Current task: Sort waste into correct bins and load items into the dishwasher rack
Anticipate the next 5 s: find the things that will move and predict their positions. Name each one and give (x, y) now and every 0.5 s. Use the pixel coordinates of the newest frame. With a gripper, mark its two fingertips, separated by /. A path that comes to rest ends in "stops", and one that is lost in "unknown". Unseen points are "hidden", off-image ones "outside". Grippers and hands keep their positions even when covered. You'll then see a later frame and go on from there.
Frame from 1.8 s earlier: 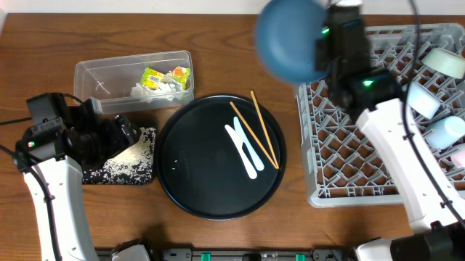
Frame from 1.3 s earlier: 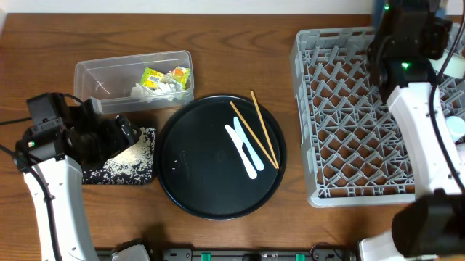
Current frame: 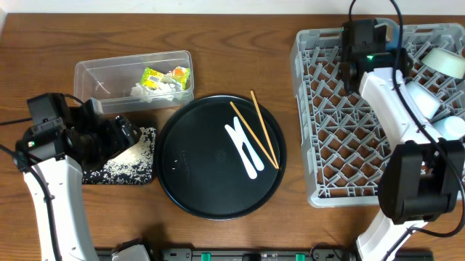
blue bowl: (378, 44) (361, 56) (349, 71) (347, 76) stops
wooden chopstick: (265, 130) (265, 130) (265, 130) (265, 130) (265, 130) (265, 130) (256, 131) (259, 125) (273, 100) (346, 98) (323, 128)
robot's right gripper: (384, 70)/(410, 65) (357, 77)/(391, 77) (370, 64)/(412, 69) (296, 86)/(330, 77) (251, 122)/(276, 108) (252, 133)/(275, 126) (258, 138)/(262, 136) (262, 133)/(262, 133) (281, 110)/(281, 110) (344, 113)/(344, 113) (323, 139)/(324, 139)

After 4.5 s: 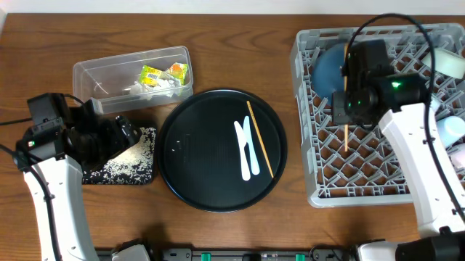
wooden chopstick: (346, 98) (323, 128) (316, 143) stops
wooden chopstick: (260, 139) (260, 139) (260, 139) (260, 139) (261, 139) (262, 138) (276, 132) (306, 120) (323, 125) (319, 135) (316, 141)
robot's right gripper: (344, 113)/(344, 113) (323, 139)/(324, 139) (309, 107)/(324, 107) (263, 120)/(276, 115) (256, 143)/(264, 140) (263, 142)/(263, 142) (267, 121)/(267, 121) (318, 112)/(318, 112) (323, 131)/(323, 131) (310, 115)/(326, 115) (261, 120)/(274, 116)

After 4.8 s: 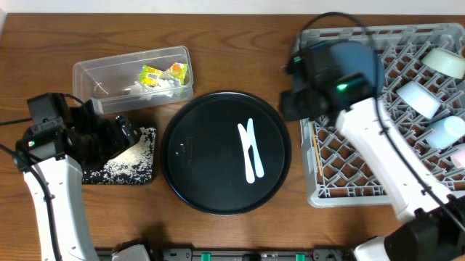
light blue plastic knife: (255, 148) (255, 148) (255, 148) (256, 148) (257, 145) (268, 136) (309, 124) (323, 124) (319, 129) stops
robot's right gripper: (277, 109)/(291, 106) (251, 144)/(263, 140) (254, 156)/(260, 154) (258, 155)/(258, 155) (259, 144)/(259, 144) (267, 143)/(267, 143) (322, 127)/(322, 127) (324, 136)/(324, 136) (313, 122)/(323, 121) (259, 130)/(270, 126) (240, 166)/(253, 162)

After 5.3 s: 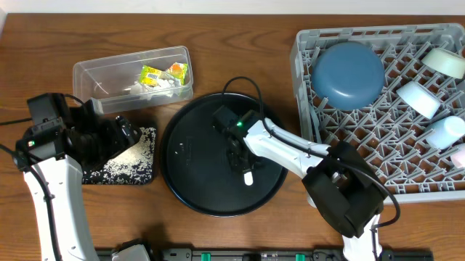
white plastic knife: (246, 155) (246, 155) (249, 149) (254, 134) (255, 130) (255, 130) (255, 130) (254, 130) (254, 131) (255, 131) (256, 120)
robot's right gripper: (244, 169)/(251, 167) (247, 168)/(249, 168) (251, 157)/(252, 157) (293, 130)/(293, 130) (293, 126)/(299, 124) (261, 143)/(275, 138) (257, 151)/(272, 146) (257, 152)/(271, 146) (255, 154)/(270, 148) (261, 151)/(266, 149) (263, 153)/(266, 152)

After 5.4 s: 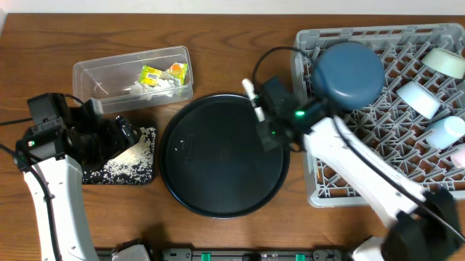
white plastic knife: (257, 109) hidden hidden hidden (318, 130) stops
robot's left gripper: (117, 150)/(140, 132) (117, 150)/(140, 132) (117, 150)/(140, 132) (117, 150)/(140, 132) (117, 150)/(140, 132) (131, 146)/(164, 132) (141, 159)/(178, 153) (122, 160)/(162, 151) (116, 168)/(156, 159) stops
robot's right gripper: (270, 134)/(273, 133) (332, 125)/(335, 125) (330, 139)/(333, 139) (328, 139)/(331, 139) (321, 140)/(331, 140) (310, 126)/(327, 126) (341, 99)/(379, 107) (353, 121)/(392, 129) (350, 160)/(389, 167) (347, 172)/(386, 180) (353, 160)/(394, 165)

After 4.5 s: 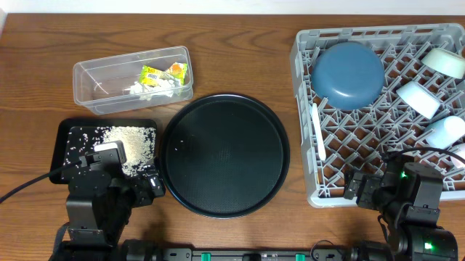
robot's left gripper: (116, 168)/(156, 159) (116, 168)/(156, 159) (116, 169)/(156, 160) (116, 169)/(156, 160) (116, 169)/(156, 160) (116, 169)/(156, 160) (116, 169)/(156, 160) (109, 170)/(150, 161) (106, 145)/(145, 138) (119, 153)/(155, 146) (120, 153)/(156, 146)
robot's right gripper: (347, 172)/(386, 180) (353, 160)/(394, 165) (351, 144)/(397, 142) (336, 150)/(378, 145) stops

